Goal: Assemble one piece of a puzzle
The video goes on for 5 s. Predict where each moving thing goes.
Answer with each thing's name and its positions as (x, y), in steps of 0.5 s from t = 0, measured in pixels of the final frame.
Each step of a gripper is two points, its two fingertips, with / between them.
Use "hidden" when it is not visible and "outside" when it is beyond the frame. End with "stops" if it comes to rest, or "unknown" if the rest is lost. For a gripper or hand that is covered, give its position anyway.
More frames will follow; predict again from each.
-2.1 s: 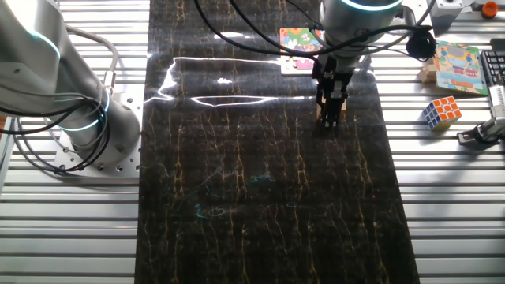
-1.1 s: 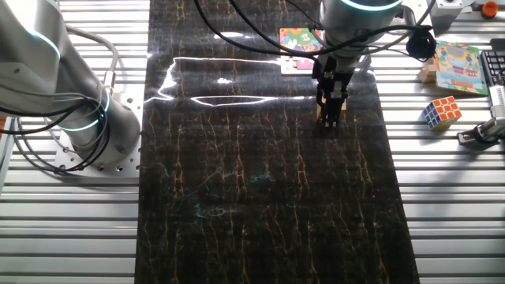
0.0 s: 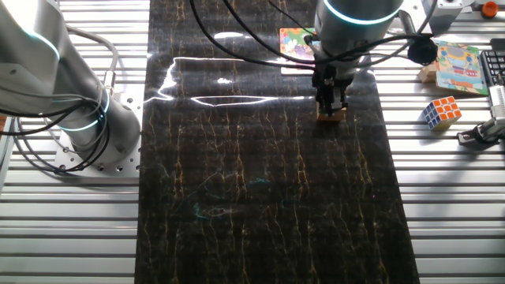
gripper: (319, 94)/(323, 113) (321, 104)/(321, 104) (321, 104)/(321, 104) (322, 103)/(322, 103) (321, 104)/(321, 104) (320, 106)/(320, 106) stops

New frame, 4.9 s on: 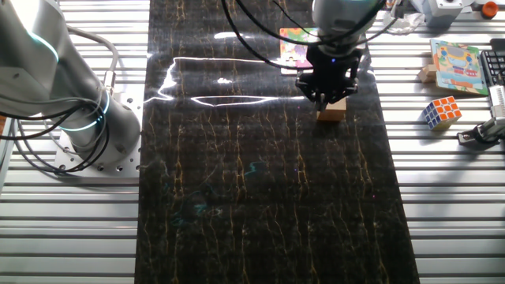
gripper: (320, 109)/(320, 109) (320, 109)/(320, 109) (328, 100)/(331, 100) (325, 95)/(341, 94) (318, 95)/(342, 94) (316, 96)/(333, 96) (316, 95)/(332, 95) (317, 94)/(333, 94) (315, 95)/(331, 95) stops

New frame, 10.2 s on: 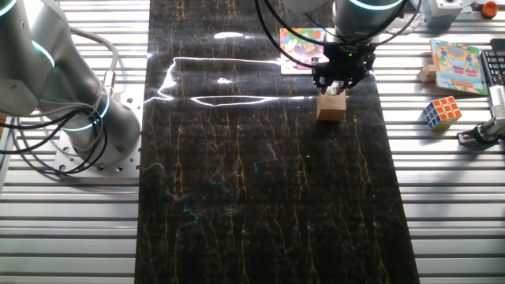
small jigsaw puzzle piece: (333, 88) (323, 78) (311, 71) (300, 68) (293, 67) (292, 65) stops
gripper: (325, 93)/(335, 93) (314, 83)/(323, 83) (304, 75)/(313, 76) (295, 73)/(304, 73) (289, 71)/(298, 72) (287, 69)/(296, 70) stops

